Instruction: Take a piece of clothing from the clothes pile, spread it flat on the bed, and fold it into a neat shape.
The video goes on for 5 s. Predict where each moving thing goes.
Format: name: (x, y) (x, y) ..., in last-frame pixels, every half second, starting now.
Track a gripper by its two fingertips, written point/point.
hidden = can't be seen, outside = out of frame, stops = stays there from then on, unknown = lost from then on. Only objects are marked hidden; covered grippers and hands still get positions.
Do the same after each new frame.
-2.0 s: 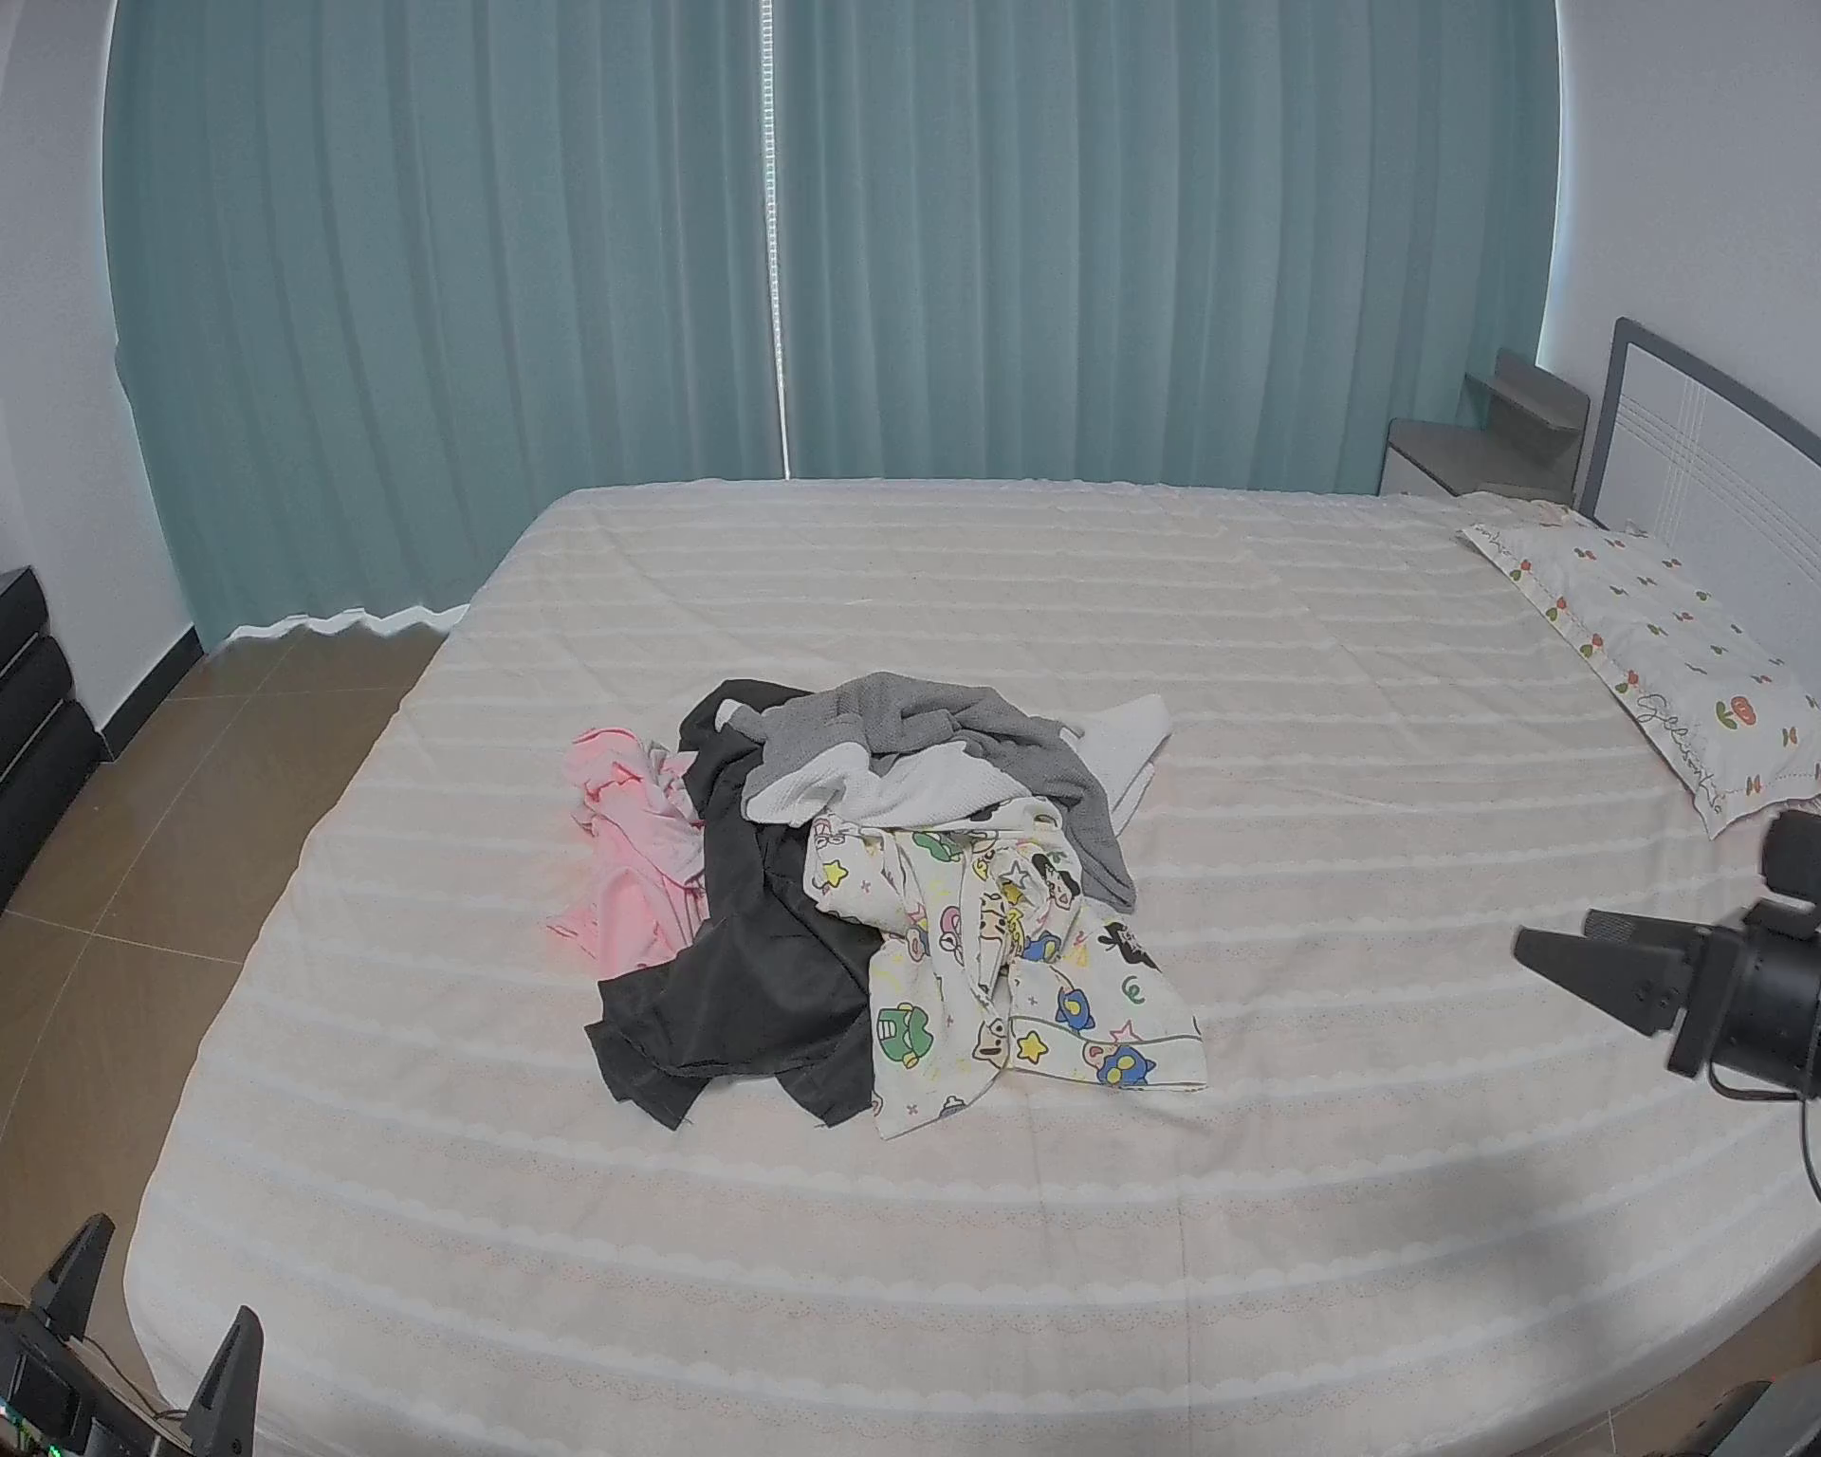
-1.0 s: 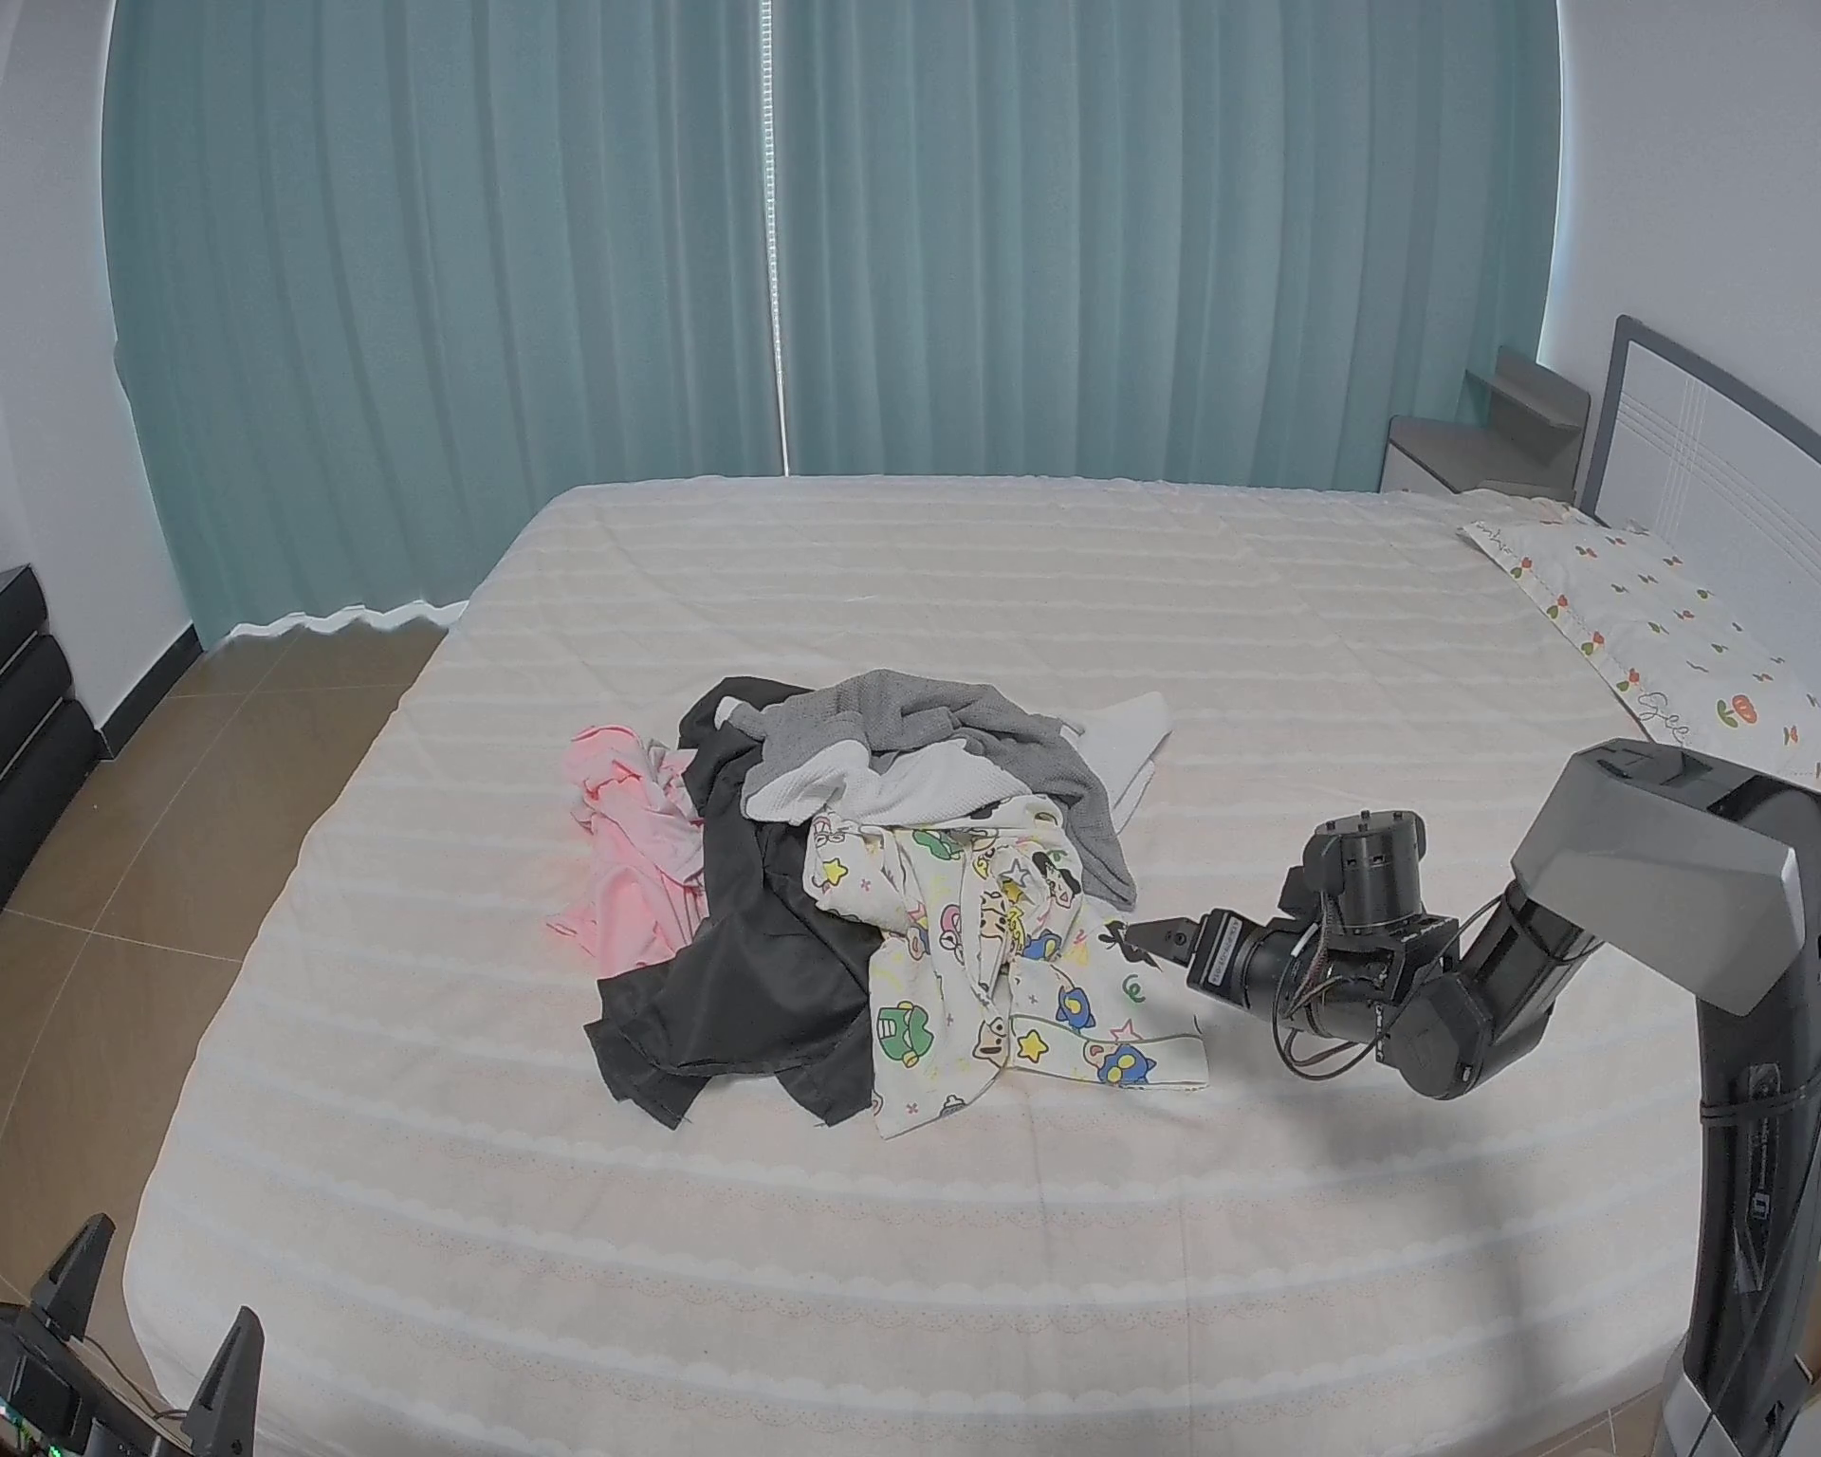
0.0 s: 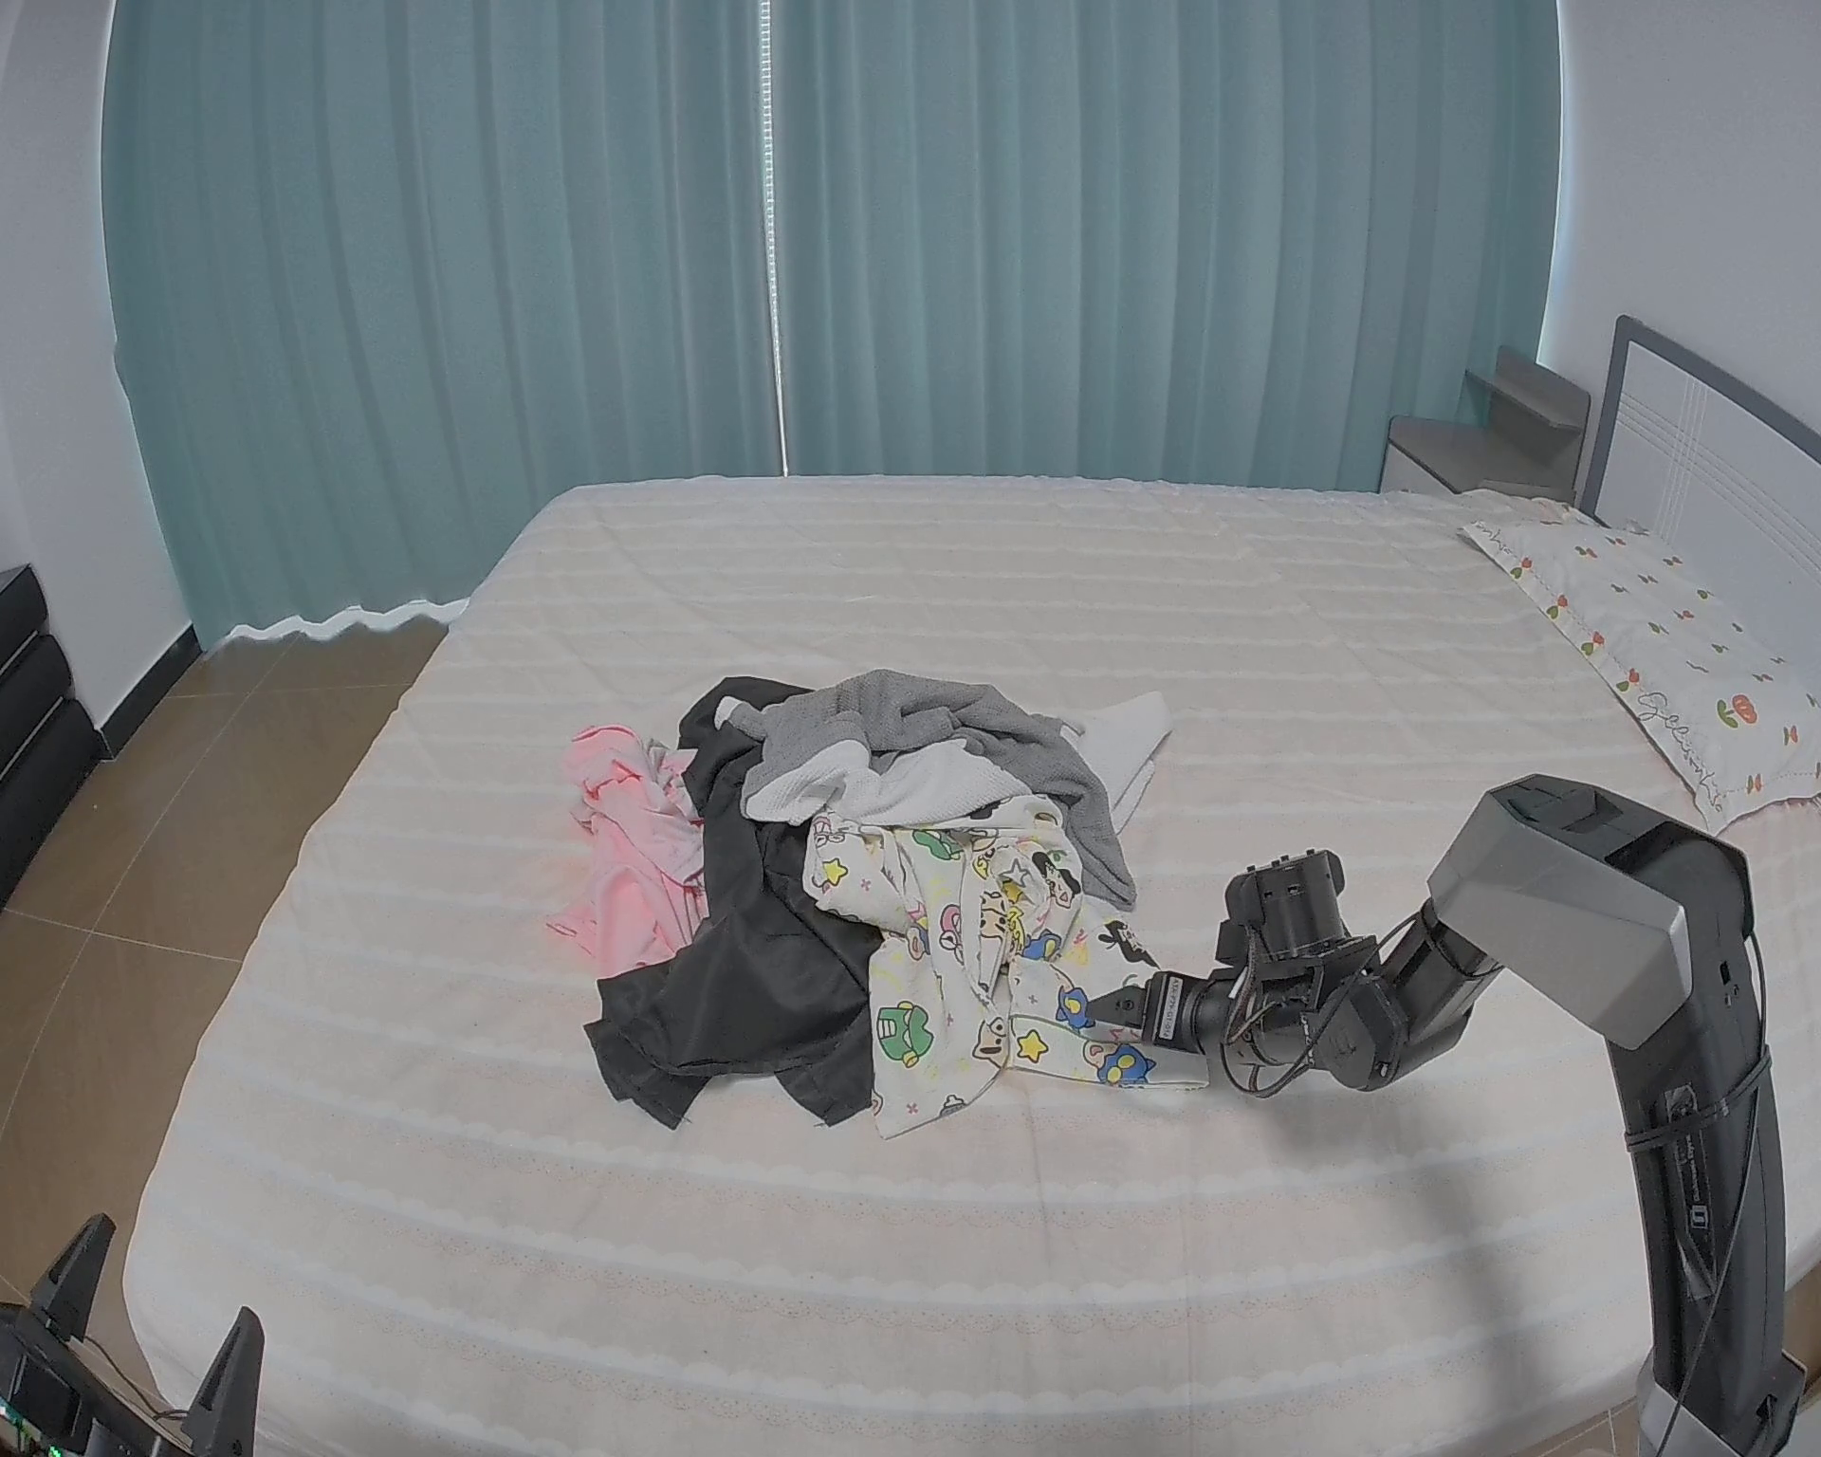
cartoon-print pajama shirt: (996, 962) (1000, 958) (1004, 954) (1011, 944) (1030, 913) (1049, 882) (1049, 843) (1030, 820) (1047, 791) (1075, 774) (1082, 786)
robot's left gripper: (111, 1221)/(247, 1310) (111, 1221)/(247, 1310) (111, 1221)/(247, 1310) (111, 1221)/(247, 1310) (43, 1132)/(158, 1247) (223, 971)/(327, 1100) (589, 976)/(723, 1062) (833, 1045)/(972, 1096) (813, 1073)/(946, 1110) (830, 1071)/(960, 1107) (866, 1085)/(902, 1093)
robot's right gripper: (1088, 1012)/(1183, 1033) (1124, 1048)/(1129, 1049) (1153, 1044)/(1157, 1045) (1231, 1030)/(1235, 1030) (1308, 863)/(1311, 862) (1284, 683)/(1286, 683) (1171, 548)/(1173, 550) (1047, 448)/(1051, 452) (1095, 380)/(1098, 385) (1104, 317)/(1108, 323) (1119, 319)/(1123, 325)

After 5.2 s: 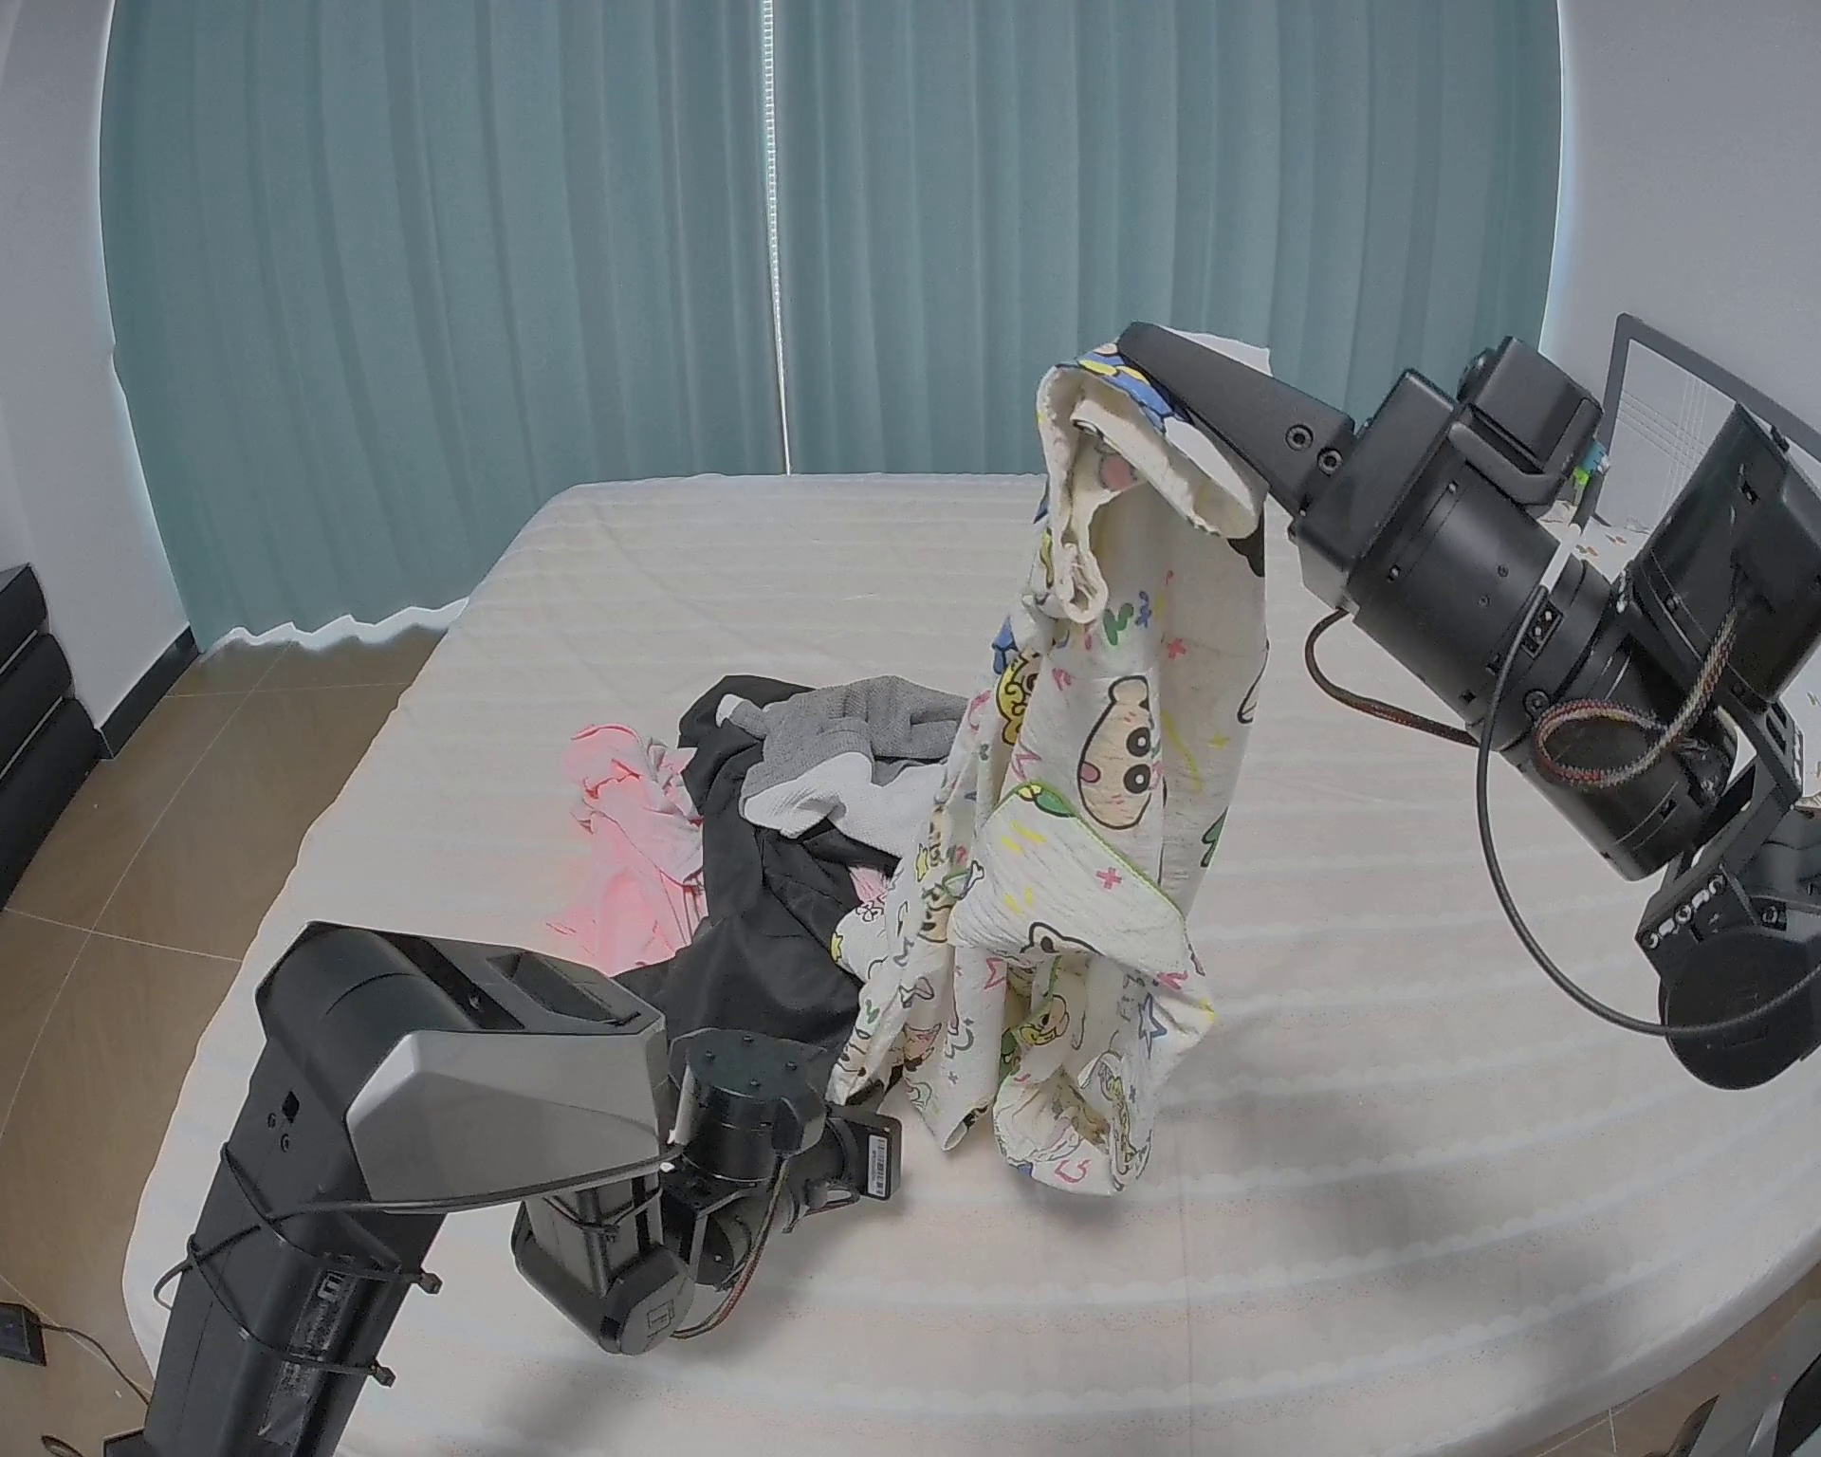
cartoon-print pajama shirt: (1084, 791) (1113, 933) (1065, 898) (1007, 773) (999, 766) (1003, 837) (1007, 894) (1007, 897) (1008, 902) (1014, 913) (1020, 923)
robot's left gripper: (859, 1084)/(865, 1086) (757, 1045)/(764, 1046) (605, 780)/(612, 779) (422, 452)/(428, 448) (417, 648)/(423, 644) (461, 740)/(466, 735) (465, 725)/(471, 720) (481, 739)/(486, 734) stops
robot's right gripper: (1144, 345)/(1147, 351) (1290, 536)/(1293, 540) (1410, 570)/(1413, 574) (1550, 253)/(1552, 259) (1574, 408)/(1575, 414) (1558, 506)/(1559, 511) (1567, 514)/(1567, 519) (1564, 521)/(1564, 526) (1571, 515)/(1571, 521) stops

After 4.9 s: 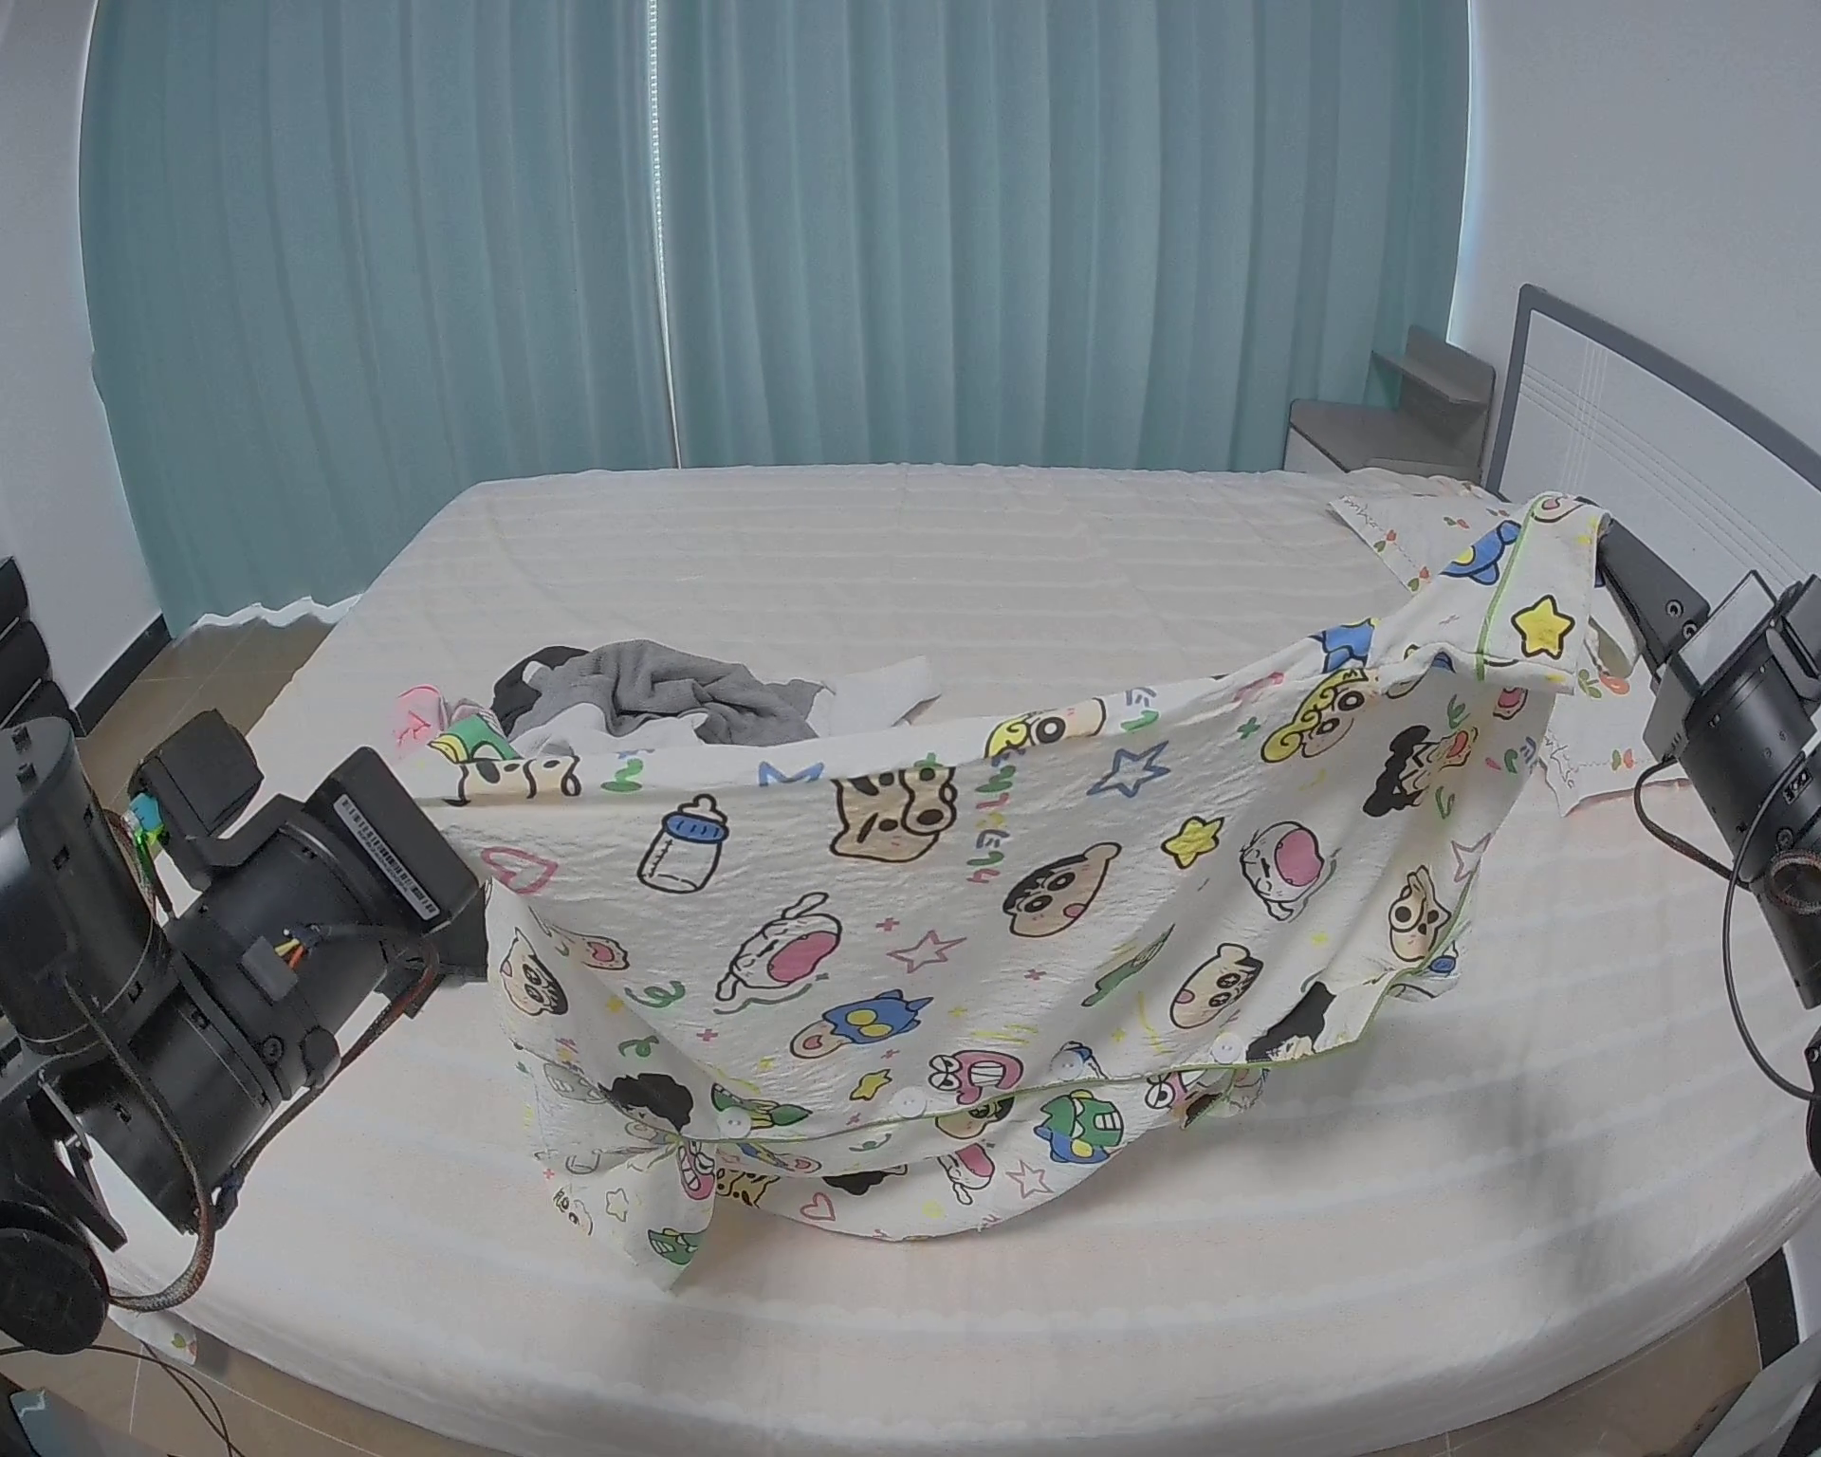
cartoon-print pajama shirt: (1019, 922) (1024, 928) (1031, 933) (1028, 924) (1021, 922) (1017, 946) (1016, 1006) (1029, 1081) (1047, 1054) (1047, 1047) (1046, 1099)
robot's left gripper: (485, 746)/(490, 742) (481, 743)/(487, 738) (482, 744)/(487, 740) (480, 744)/(486, 740) (429, 704)/(434, 699) (269, 683)/(273, 679) (135, 657)/(137, 652) (228, 806)/(232, 803) (415, 806)/(422, 803) (578, 761)/(585, 758) (710, 811)/(716, 809)
robot's right gripper: (1581, 510)/(1581, 516) (1590, 507)/(1590, 512) (1592, 504)/(1593, 510) (1591, 507)/(1591, 513) (1646, 465)/(1646, 470) (1801, 550)/(1797, 553) outside outside (1654, 556)/(1655, 560) (1524, 574)/(1527, 577) (1390, 663)/(1393, 665)

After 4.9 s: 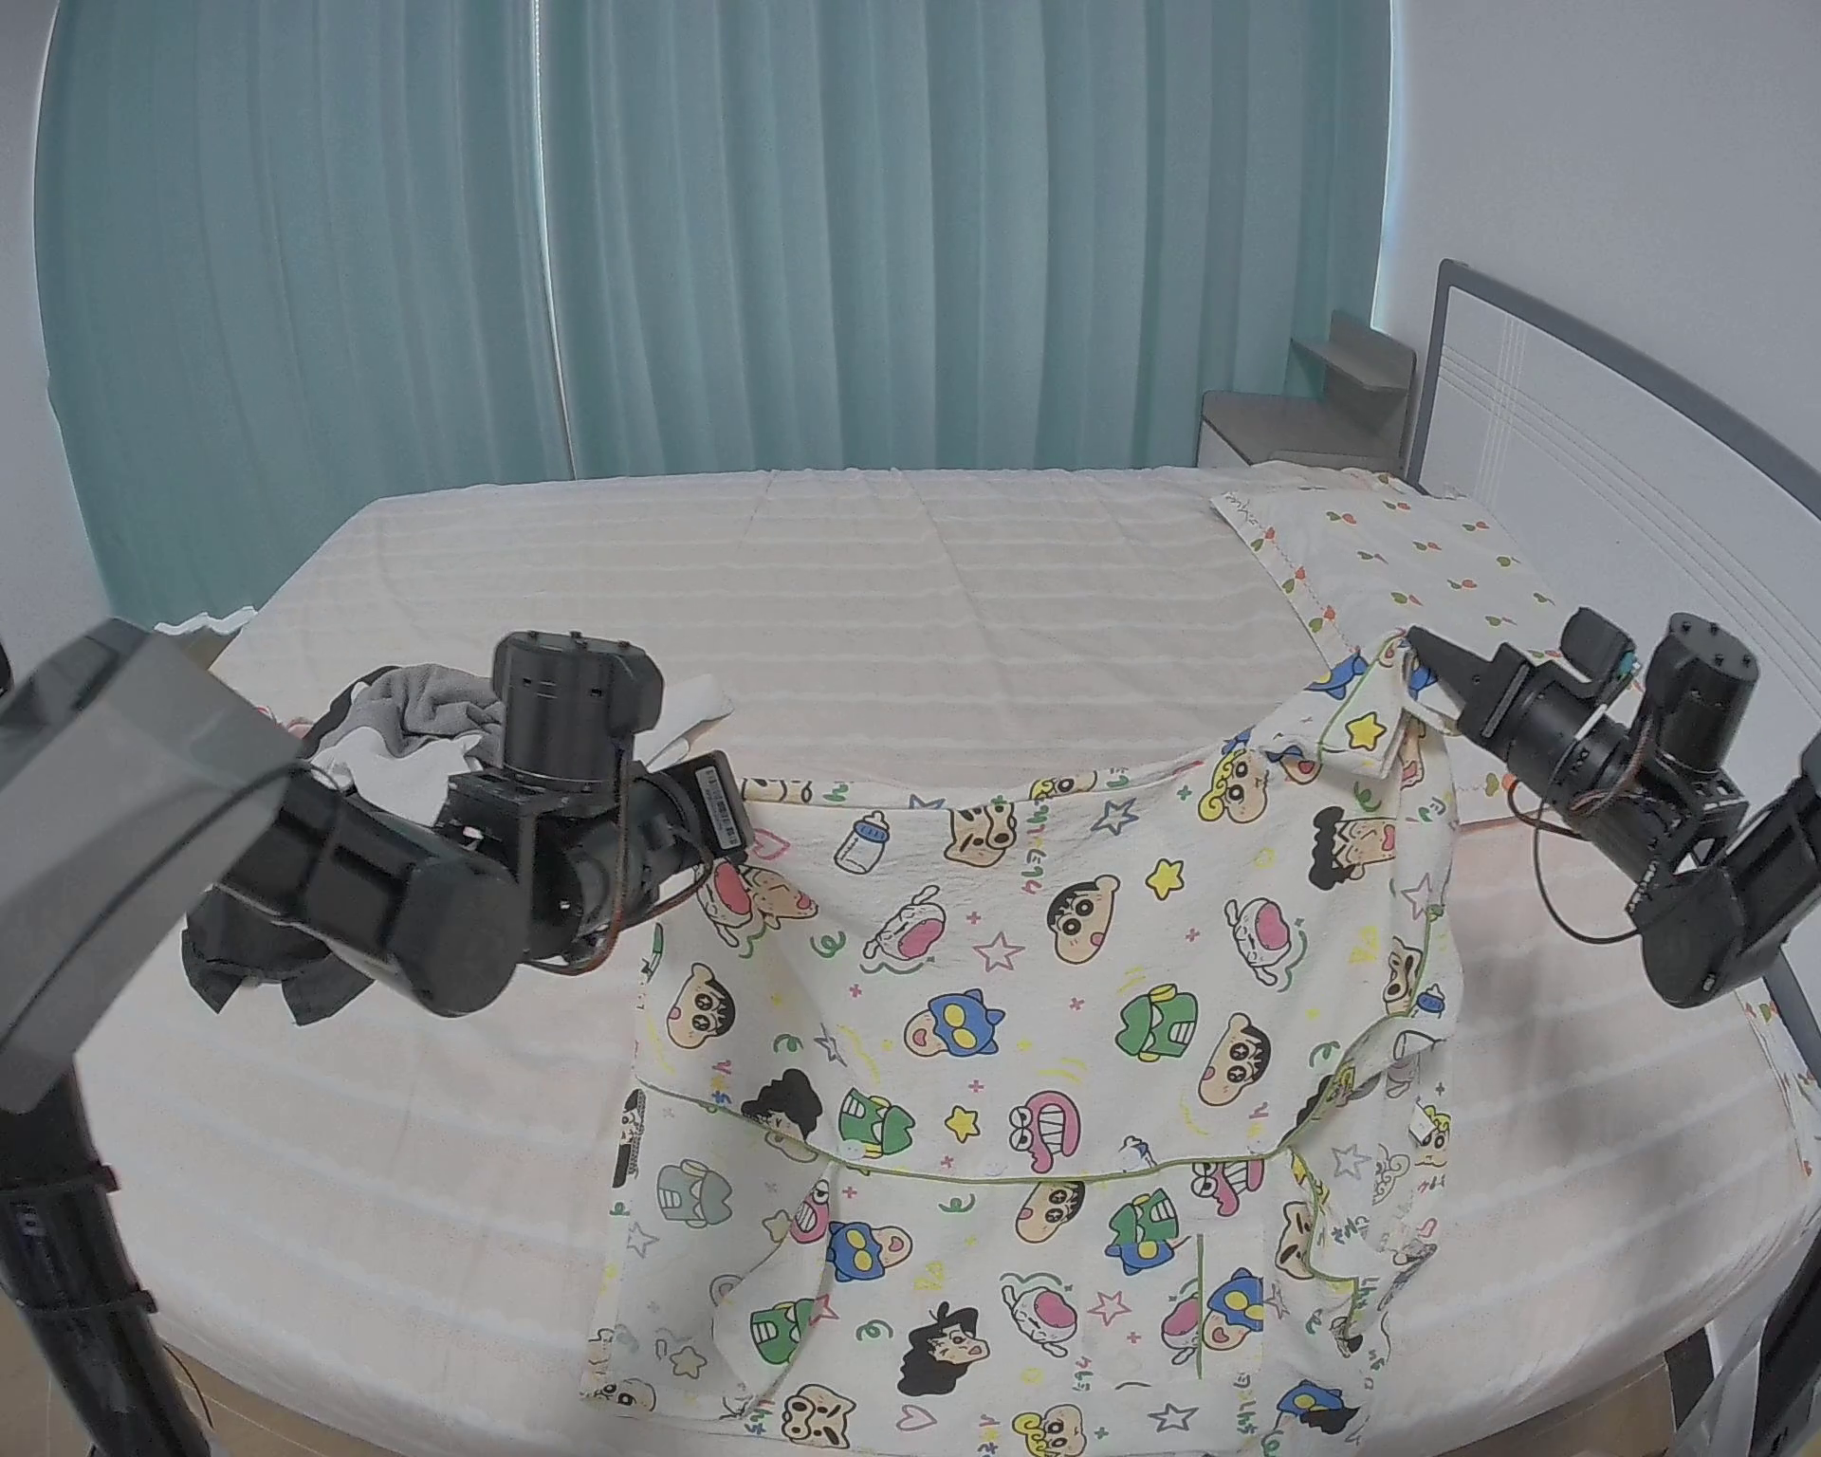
cartoon-print pajama shirt: (1047, 1096) (1033, 1120) (1024, 1143) stops
robot's left gripper: (701, 807)/(707, 805) (723, 842)/(728, 840) (670, 885)/(773, 853) (624, 924)/(725, 891) (605, 841)/(705, 793) (619, 882)/(723, 812) (635, 1126)/(749, 1049) (702, 1338)/(838, 1286) (718, 1304)/(848, 1251) (705, 1283)/(802, 1231) (734, 1245)/(738, 1243)
robot's right gripper: (1404, 649)/(1407, 651) (1327, 729)/(1330, 731) (1262, 740)/(1331, 785) (1292, 771)/(1354, 832) (1338, 813)/(1399, 882) (1383, 842)/(1436, 924) (1413, 896)/(1459, 981) (1423, 932)/(1463, 1017) stops

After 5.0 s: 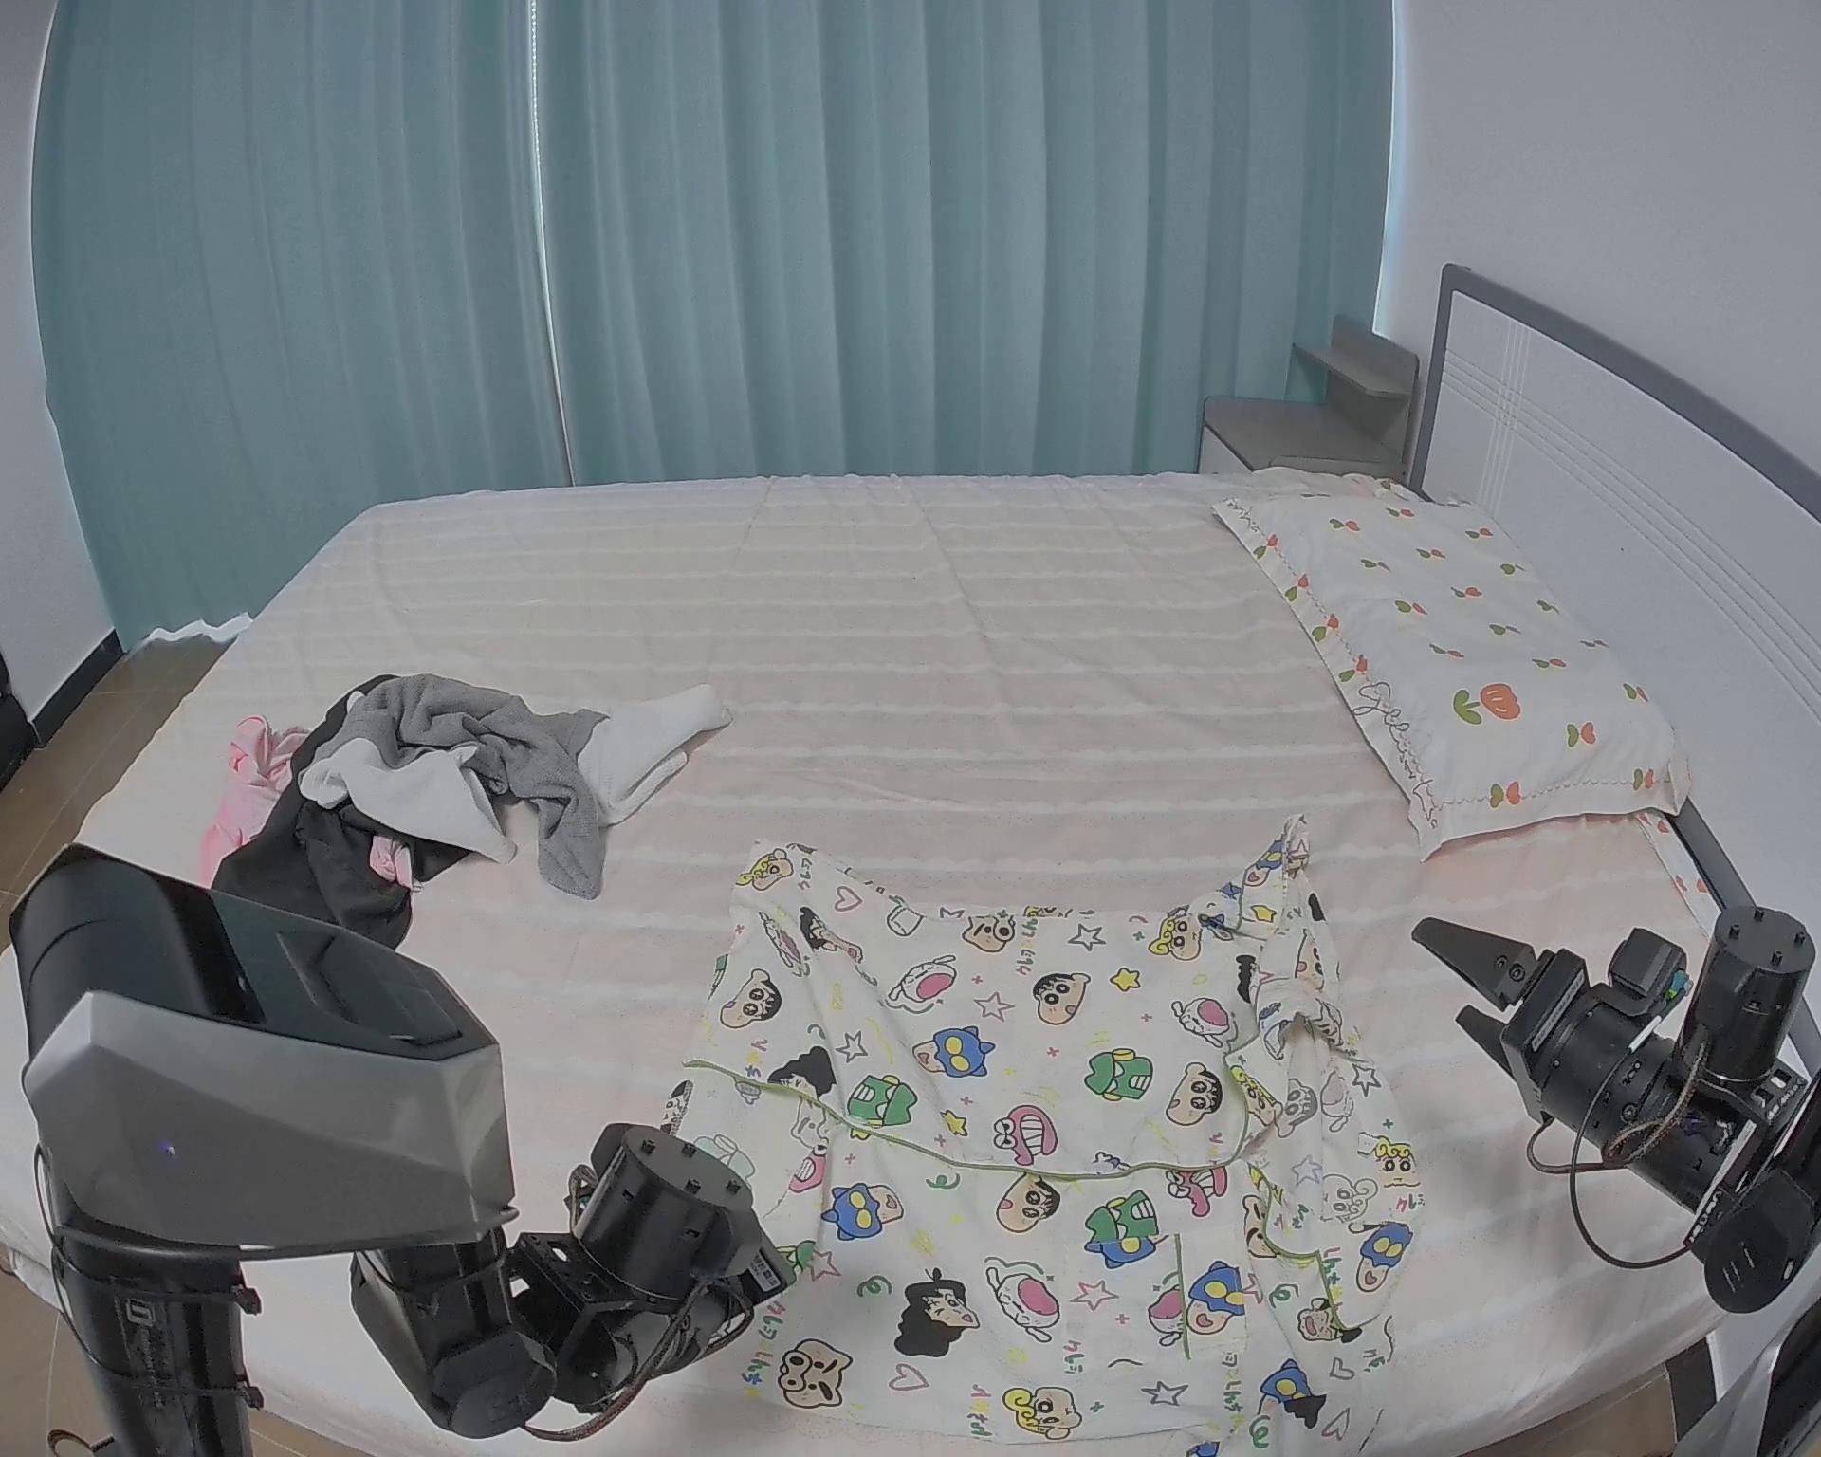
cartoon-print pajama shirt: (1024, 1155) (1021, 1155) (1018, 1154) (1016, 1152) (1016, 1152) (1016, 1152) (1016, 1152) (1018, 1152) (1029, 1150) (1048, 1146) (1069, 1138)
robot's left gripper: (738, 1249)/(742, 1247) (670, 1151)/(674, 1149) (619, 1111)/(622, 1109) (547, 1137)/(650, 1092) (524, 1138)/(594, 1048) (534, 1134)/(582, 1024) (541, 1142)/(591, 1033) (540, 1145)/(591, 1036) (539, 1148)/(590, 1039) (537, 1150)/(588, 1041) (544, 1160)/(598, 1054)
robot's right gripper: (1424, 929)/(1465, 1014) (1428, 924)/(1467, 1009) (1431, 921)/(1470, 1005) (1431, 924)/(1474, 1004) (1375, 980)/(1447, 1025) (1360, 1054)/(1430, 1086) (1333, 1098)/(1408, 1116) (1367, 1112)/(1370, 1112) (1426, 1070)/(1429, 1072) (1478, 1035)/(1481, 1037) (1508, 1004)/(1512, 1005)

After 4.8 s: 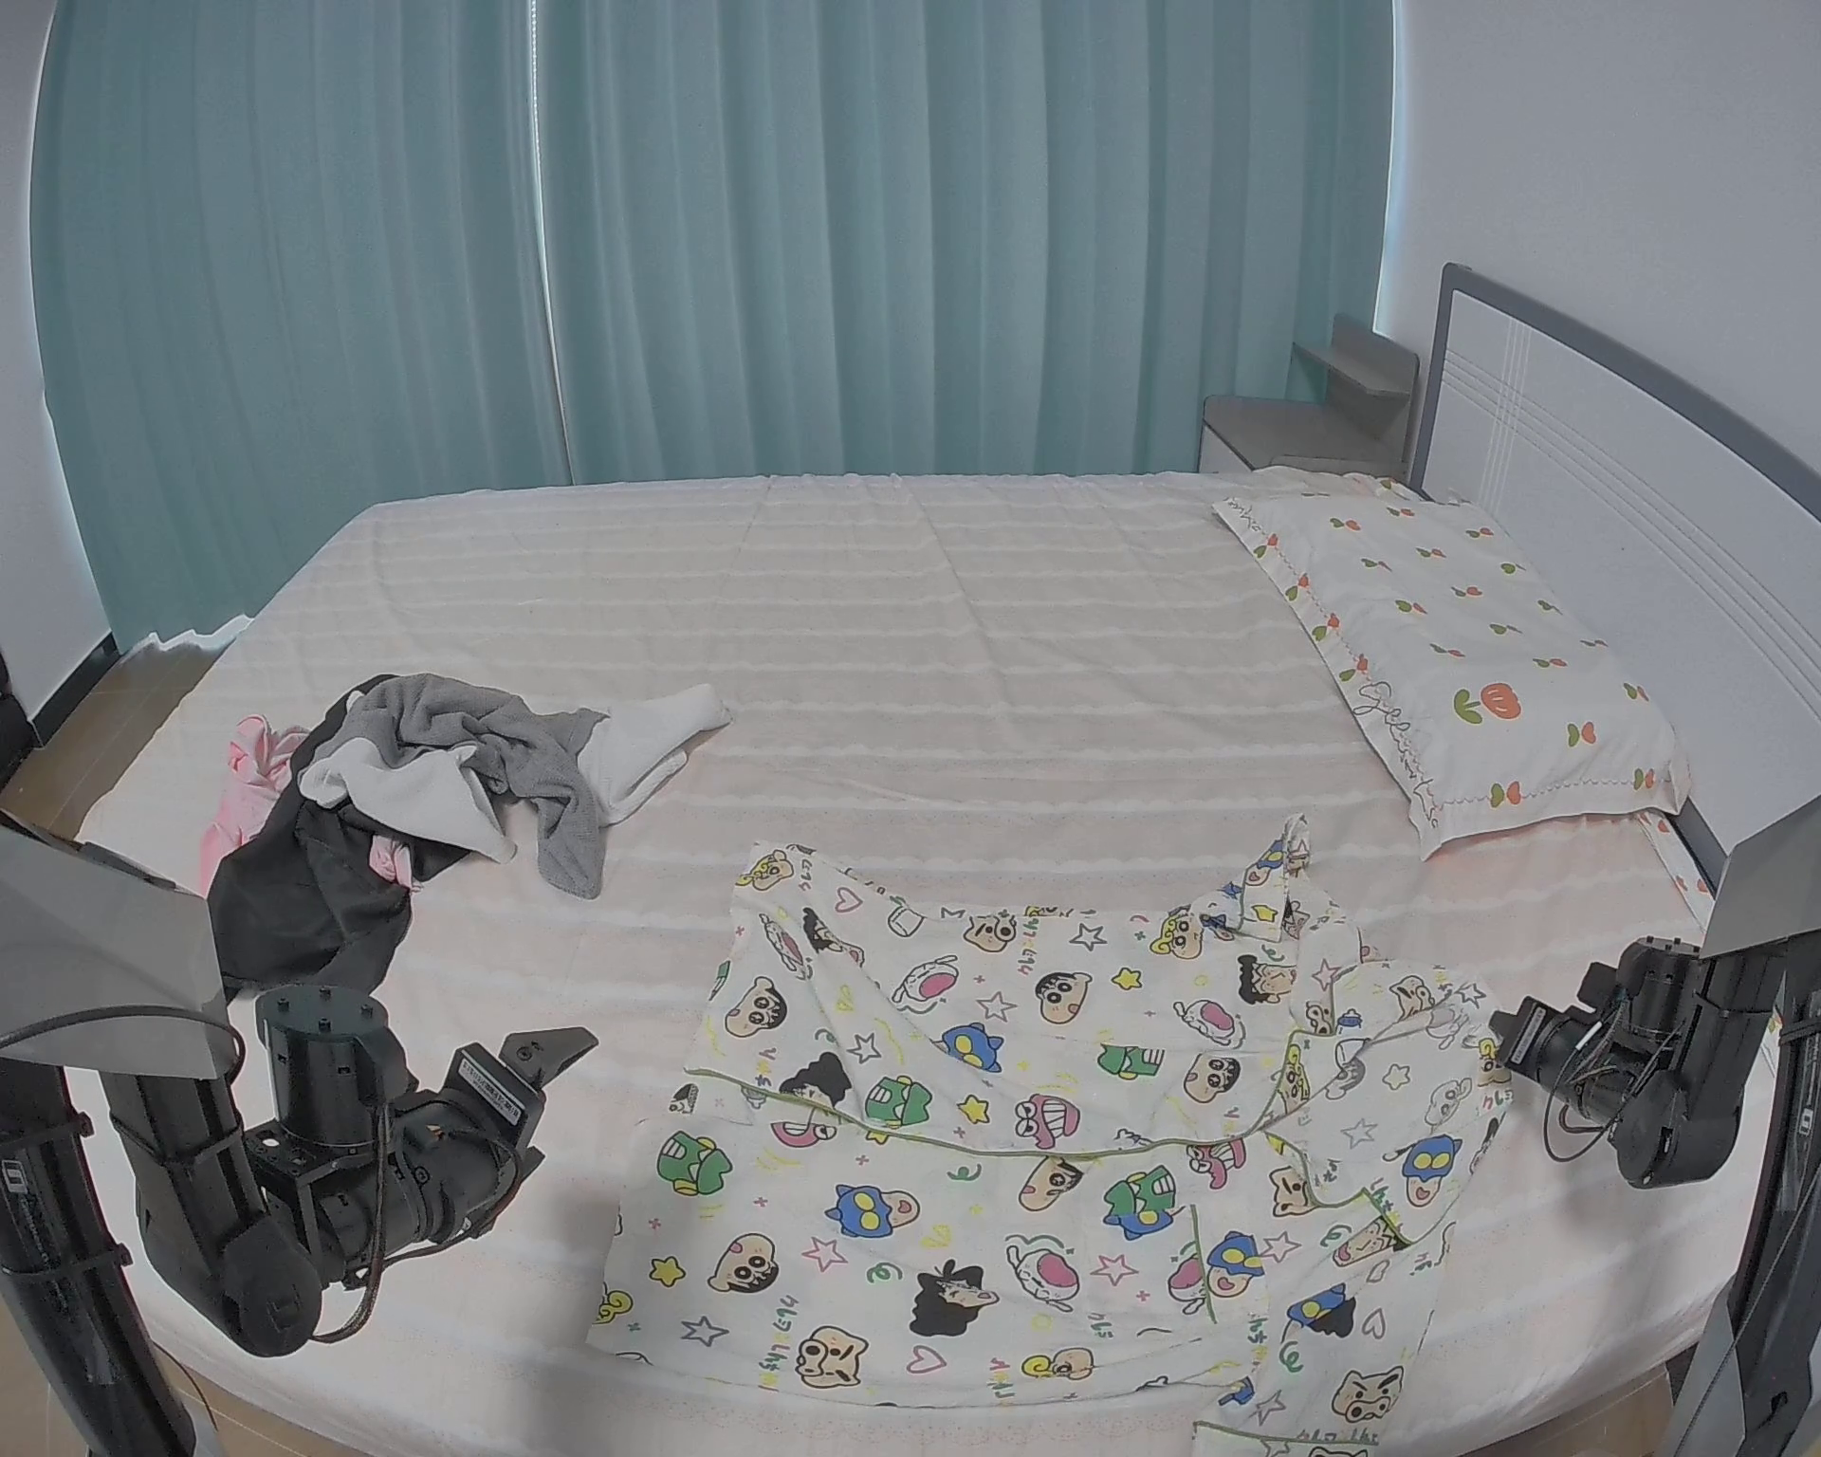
cartoon-print pajama shirt: (1064, 1141) (1075, 1133) (1075, 1133) (1075, 1133) (1072, 1098) (1065, 1042) (1061, 1019) stops
robot's left gripper: (537, 1152)/(589, 1044) (565, 1186)/(625, 1084) (577, 1205)/(642, 1106) (586, 1210)/(652, 1113) (597, 1226)/(668, 1133) (600, 1248)/(691, 1173) (623, 1222)/(727, 1164) (666, 1186)/(695, 1172) (652, 1152)/(658, 1149) stops
robot's right gripper: (1501, 1014)/(1504, 1015) (1523, 976)/(1526, 978) (1521, 978)/(1524, 980) (1462, 1006)/(1528, 1045) (1457, 1016)/(1526, 1053) (1434, 1046)/(1506, 1076) (1404, 1092)/(1482, 1109) (1382, 1160)/(1461, 1155) (1323, 1261)/(1407, 1234) (1298, 1285)/(1389, 1252) (1313, 1271)/(1358, 1257)

